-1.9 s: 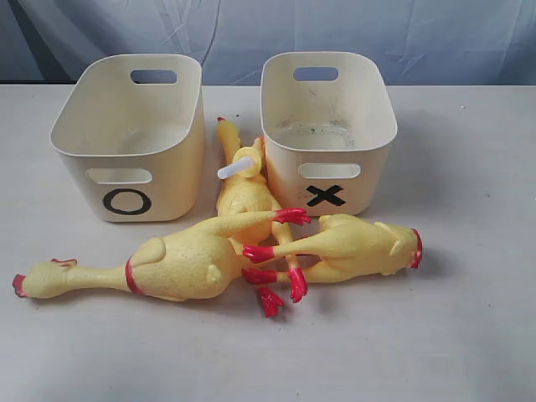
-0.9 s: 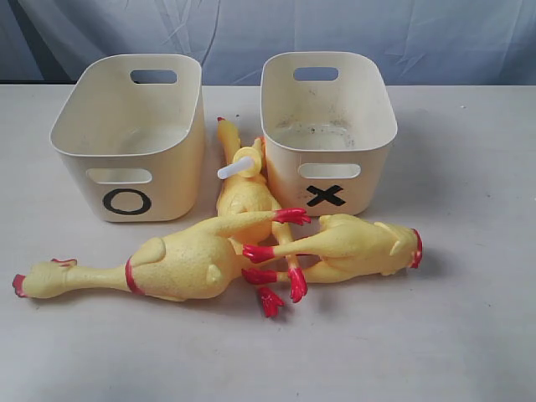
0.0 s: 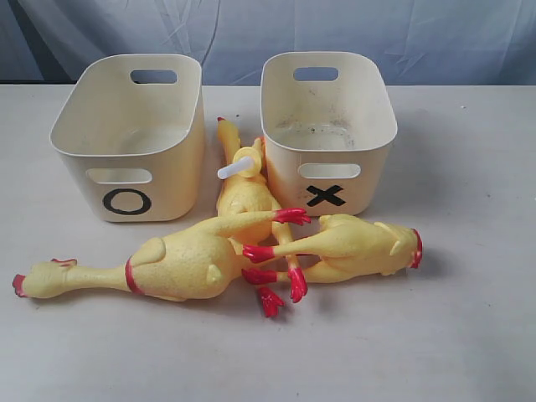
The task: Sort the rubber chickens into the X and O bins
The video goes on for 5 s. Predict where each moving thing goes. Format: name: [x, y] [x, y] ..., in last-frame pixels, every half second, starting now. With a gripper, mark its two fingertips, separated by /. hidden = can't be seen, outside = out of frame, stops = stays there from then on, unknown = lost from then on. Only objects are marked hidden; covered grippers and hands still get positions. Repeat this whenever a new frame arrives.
large rubber chicken: [172, 265] [172, 265] [172, 265] [172, 265] [172, 265] [172, 265] [172, 265] [172, 265] [172, 264] [172, 261] [145, 265]
headless rubber chicken: [348, 250] [348, 250] [348, 250] [348, 250] [348, 250] [348, 250] [348, 250] [348, 250] [348, 248] [353, 243] [331, 238]
small rubber chicken: [249, 211] [249, 211] [249, 211] [249, 211] [249, 211] [249, 211] [249, 211] [249, 211] [249, 211] [252, 211] [237, 211]
rubber chicken head with white tube: [248, 159] [248, 159] [248, 159] [248, 159] [248, 159] [248, 159] [248, 159] [248, 159] [245, 159] [231, 160] [216, 165]
black gripper: outside outside [40, 117]/[54, 142] [63, 165]/[72, 186] [85, 213]/[90, 230] [87, 221]/[123, 257] [124, 209]/[142, 290] [163, 212]/[173, 288] [184, 231]/[186, 311] [186, 232]/[188, 294] [145, 241]/[148, 301]

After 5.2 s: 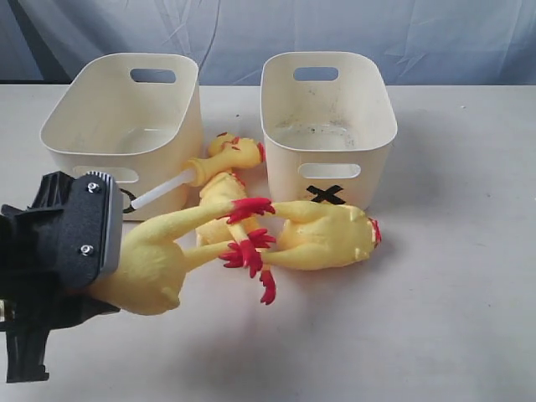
large rubber chicken: [127, 268] [109, 270] [125, 282] [111, 195] [78, 49] [84, 35] [99, 34] [112, 41] [104, 45] [92, 44] [94, 47]
headless rubber chicken: [315, 236] [295, 237] [296, 277] [295, 299] stops
small rubber chicken: [227, 211] [219, 214] [219, 195] [228, 191] [242, 204] stops
cream bin marked O: [127, 137] [126, 136] [119, 125] [115, 118] [115, 118] [115, 118] [115, 118] [115, 118] [115, 118] [117, 113] [121, 106]
black gripper: [117, 247]/[121, 310] [84, 247]/[107, 322] [87, 251]/[127, 338] [97, 153]/[139, 225] [109, 4]/[138, 42] outside outside outside [117, 2]/[129, 11] [130, 4]/[147, 27] outside

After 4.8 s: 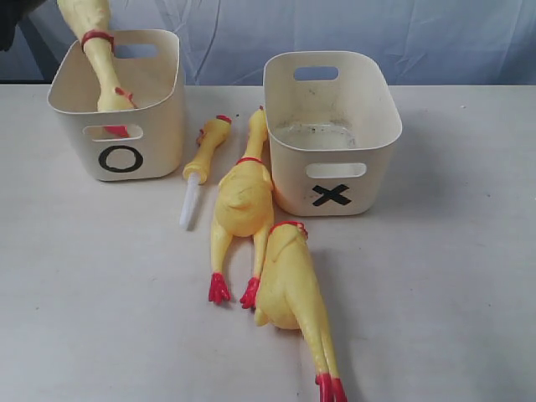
headless rubber chicken: [293, 296] [293, 296] [293, 296] [293, 296] [293, 300] [322, 125] [331, 37] [309, 114] [304, 134] [302, 133] [305, 141]
black gripper: outside [163, 38]/[174, 67] [250, 119]/[265, 157] [325, 209]/[335, 250] [312, 270]/[322, 300] [325, 101]/[345, 139] [337, 22]/[360, 62] [326, 7]/[349, 37] [304, 83]/[324, 115] [294, 118]/[312, 151] [292, 98]/[311, 134]

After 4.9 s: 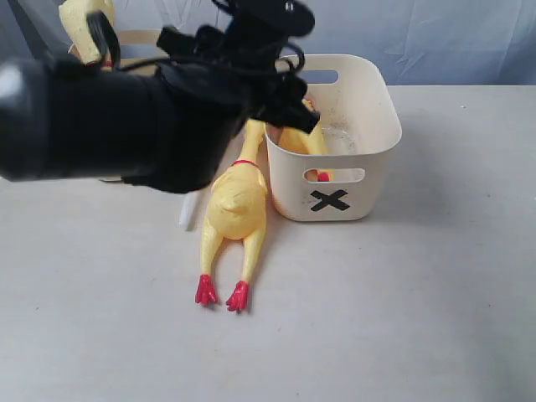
small rubber chicken: [235, 208] [235, 208] [238, 209] [234, 211] [224, 171] [187, 83] [102, 17] [102, 35] [111, 57] [124, 73] [132, 77]
black gripper: [297, 88]/[317, 124] [272, 138]/[289, 176] [270, 166]/[277, 198] [263, 197]/[268, 225] [252, 174]/[264, 204] [212, 75]/[229, 103] [121, 0]/[142, 15] [122, 19]/[139, 50] [125, 21]/[139, 55] [135, 15]/[148, 47] [182, 64]/[197, 94]

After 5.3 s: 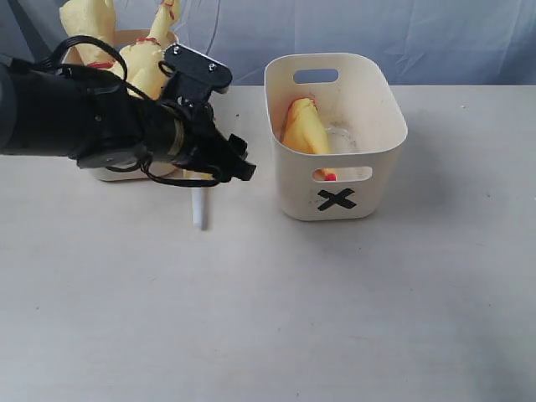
headless rubber chicken: [307, 141] [307, 141] [307, 141] [307, 141] [307, 141] [379, 162] stops
rubber chicken head with white tube: [198, 162] [198, 162] [196, 162] [196, 162] [231, 117] [288, 92] [311, 97] [334, 101] [342, 134] stops
cream bin marked X: [333, 137] [333, 137] [333, 137] [333, 137] [335, 137] [399, 162] stops
black gripper: [236, 142]/[251, 172] [241, 184]/[255, 203] [228, 188]/[243, 207] [214, 189]/[230, 208] [230, 166]/[245, 178] [278, 59]/[288, 69] [308, 36]/[321, 44] [338, 14]/[353, 19] [363, 0]/[377, 10] [320, 0]/[331, 17] outside

